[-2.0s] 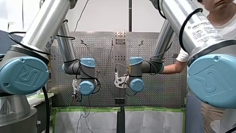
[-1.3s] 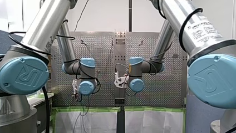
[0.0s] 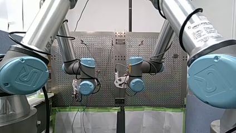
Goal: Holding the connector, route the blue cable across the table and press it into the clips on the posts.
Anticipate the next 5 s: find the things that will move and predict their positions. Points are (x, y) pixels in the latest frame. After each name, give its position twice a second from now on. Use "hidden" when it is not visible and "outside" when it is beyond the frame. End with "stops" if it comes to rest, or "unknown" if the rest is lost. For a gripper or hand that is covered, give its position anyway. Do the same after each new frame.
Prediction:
blue cable with connector: (87, 103) (88, 103) (89, 103) (88, 103) (89, 103) (88, 103) (89, 103) (86, 103) (84, 103) (84, 102) (83, 99)
robot's left gripper: (96, 80) (96, 80) (96, 80) (96, 80) (96, 80) (96, 80) (96, 80) (96, 80) (95, 79) (95, 79) (94, 75)
robot's right gripper: (126, 79) (126, 79) (126, 79) (126, 79) (126, 79) (126, 79) (126, 79) (124, 87) (124, 87) (124, 87) (115, 76)

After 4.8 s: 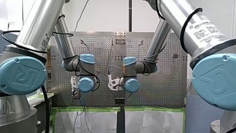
blue cable with connector: (84, 101) (81, 95) (78, 89) (75, 85) (72, 82) (70, 81) (68, 79) (70, 78) (68, 77) (70, 77) (68, 77)
robot's left gripper: (95, 78) (91, 69) (83, 63) (84, 56) (81, 49) (78, 49) (78, 47) (77, 43) stops
robot's right gripper: (119, 82) (113, 65) (112, 51) (109, 54) (105, 51) (104, 49) (102, 47) (101, 47) (101, 42) (100, 43) (98, 43)

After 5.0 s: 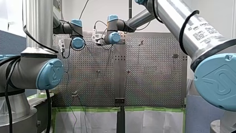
blue cable with connector: (68, 77) (69, 77) (70, 77) (70, 77) (69, 77) (69, 78) (70, 78) (70, 77) (72, 77) (75, 76) (75, 76)
robot's left gripper: (76, 43) (77, 42) (77, 42) (76, 43) (76, 43) (74, 45) (73, 47) (74, 47) (75, 50) (81, 43) (85, 41)
robot's right gripper: (98, 43) (99, 43) (101, 43) (102, 43) (104, 43) stops

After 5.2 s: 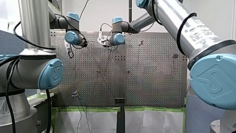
blue cable with connector: (76, 76) (76, 76) (76, 76) (76, 76) (76, 77) (77, 79) (78, 83) (77, 89) (76, 93) (76, 94) (78, 95)
robot's left gripper: (86, 42) (87, 41) (89, 43) (89, 40) (89, 41) (88, 48) (89, 55) (89, 64) (90, 70) (90, 70) (90, 73)
robot's right gripper: (104, 44) (104, 44) (105, 45) (105, 45) (105, 45) (105, 47) (106, 55) (108, 63) (110, 67) (111, 72) (113, 72)

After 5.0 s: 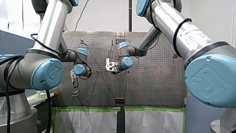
blue cable with connector: (78, 95) (76, 93) (75, 89) (75, 88) (75, 87) (75, 86) (76, 85) (77, 85) stops
robot's left gripper: (90, 73) (91, 73) (92, 69) (90, 69) (89, 73) (91, 74) (92, 71) (96, 69) (104, 66) (102, 70) (105, 71)
robot's right gripper: (113, 72) (114, 72) (116, 71) (118, 71) (120, 72) stops

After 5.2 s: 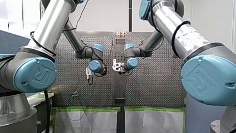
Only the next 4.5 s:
blue cable with connector: (78, 83) (78, 83) (78, 83) (78, 83) (79, 80) (79, 75) (77, 64) (78, 62) (79, 61) (79, 60)
robot's left gripper: (106, 71) (107, 72) (107, 72) (106, 73) (106, 69) (105, 60) (106, 50) (105, 40) (107, 42) (107, 44)
robot's right gripper: (120, 72) (120, 72) (120, 72) (120, 72) (121, 66) (122, 57) (124, 49) (125, 37) (125, 43) (125, 41)

